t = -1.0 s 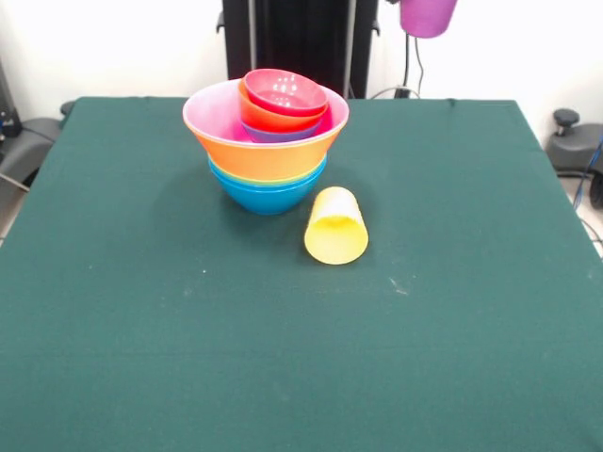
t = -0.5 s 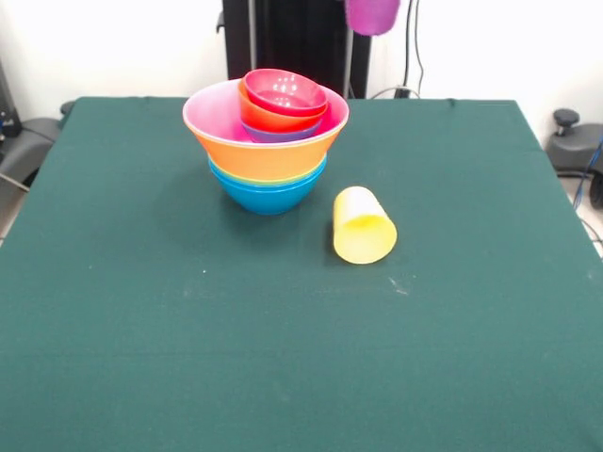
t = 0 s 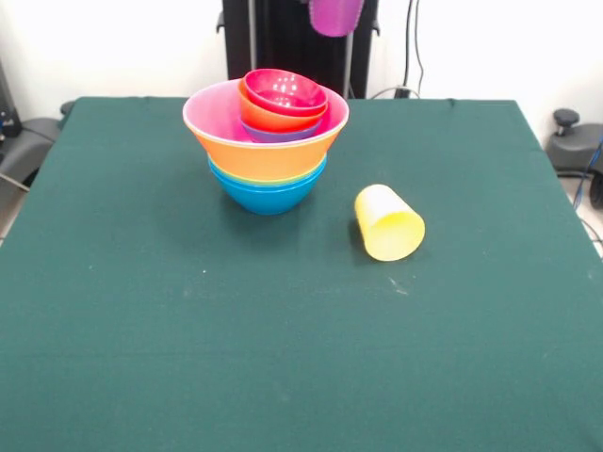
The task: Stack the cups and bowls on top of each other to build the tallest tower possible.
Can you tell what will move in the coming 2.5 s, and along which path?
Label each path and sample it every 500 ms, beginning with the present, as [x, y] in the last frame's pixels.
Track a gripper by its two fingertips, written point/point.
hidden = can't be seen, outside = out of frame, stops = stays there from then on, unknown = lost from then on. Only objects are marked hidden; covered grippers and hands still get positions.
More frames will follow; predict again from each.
purple cup: [336, 11] [310, 11] [302, 14] [291, 14] [276, 6] [268, 1]
yellow cup: [388, 223] [395, 222] [384, 224] [372, 226] stops
gripper: [312, 1]/[312, 1] [287, 2]/[287, 2] [281, 10]/[281, 10] [273, 15]/[273, 15] outside outside

